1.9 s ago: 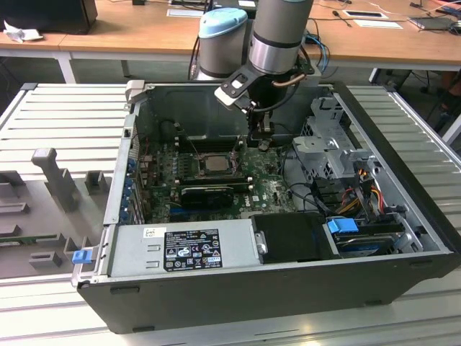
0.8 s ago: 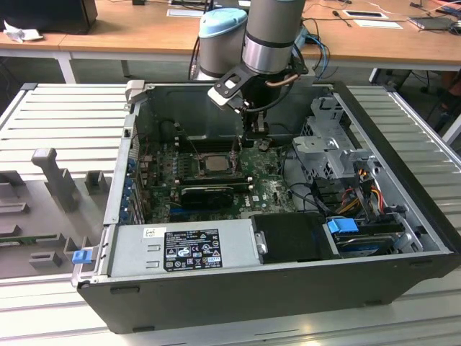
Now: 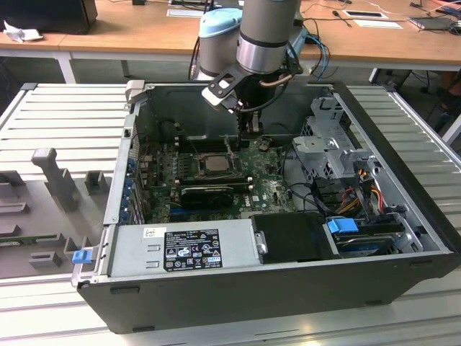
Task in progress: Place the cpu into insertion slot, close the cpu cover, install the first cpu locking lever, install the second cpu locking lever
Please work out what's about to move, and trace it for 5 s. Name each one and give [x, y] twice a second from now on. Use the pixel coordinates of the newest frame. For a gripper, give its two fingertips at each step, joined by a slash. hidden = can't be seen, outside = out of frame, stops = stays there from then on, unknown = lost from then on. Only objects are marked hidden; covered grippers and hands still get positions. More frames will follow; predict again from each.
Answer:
metal CPU socket cover: [230, 154] [221, 160] [218, 163] stops
gripper: [243, 147]/[243, 147] [239, 148]/[239, 147] [237, 150]/[237, 150] [236, 154]/[236, 153] [234, 154]/[234, 154] [232, 155]/[232, 154] [224, 156]/[224, 156] [220, 156]/[220, 156] [216, 156]/[216, 156] stops

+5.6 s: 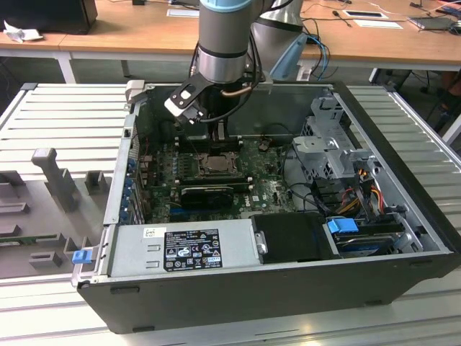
gripper: [214, 154]/[214, 154] [215, 151]/[215, 151] [215, 149]/[215, 148] [216, 142]/[216, 142] stops

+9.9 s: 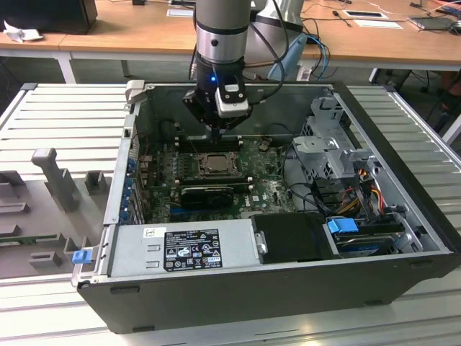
gripper: [216, 142]/[216, 142] [216, 142]/[216, 142] [216, 142]/[215, 142] [216, 142]/[215, 142] [215, 142]/[215, 142] [215, 142]/[215, 142] [212, 142]/[212, 142] [204, 142]/[204, 142] [194, 143]/[193, 143] [191, 143]/[190, 143] [189, 143]/[189, 143]

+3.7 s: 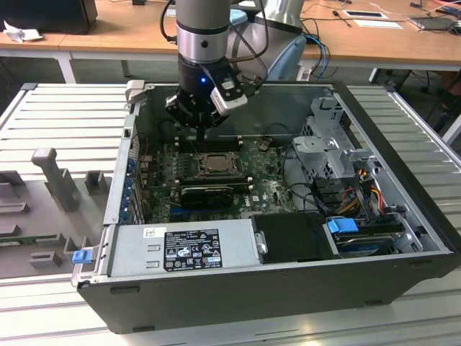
gripper: [201, 142]/[200, 142] [191, 143]/[191, 143] [190, 143]/[190, 143] [189, 143]/[188, 143] [185, 144]/[185, 144] [182, 144]/[182, 144] [180, 143]/[179, 143] [180, 140]/[179, 140] [180, 138]/[179, 138] [181, 138]/[181, 138] [187, 138]/[187, 138]

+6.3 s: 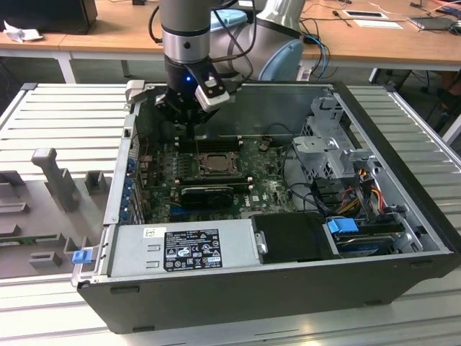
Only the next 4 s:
metal CPU locking lever: [197, 143] [197, 143] [198, 143] [202, 144] [211, 147] stops
gripper: [191, 138]/[191, 138] [192, 138]/[192, 138] [194, 138]/[194, 138] [196, 138]/[196, 138] [201, 138]/[201, 138] [208, 139]/[207, 139] stops

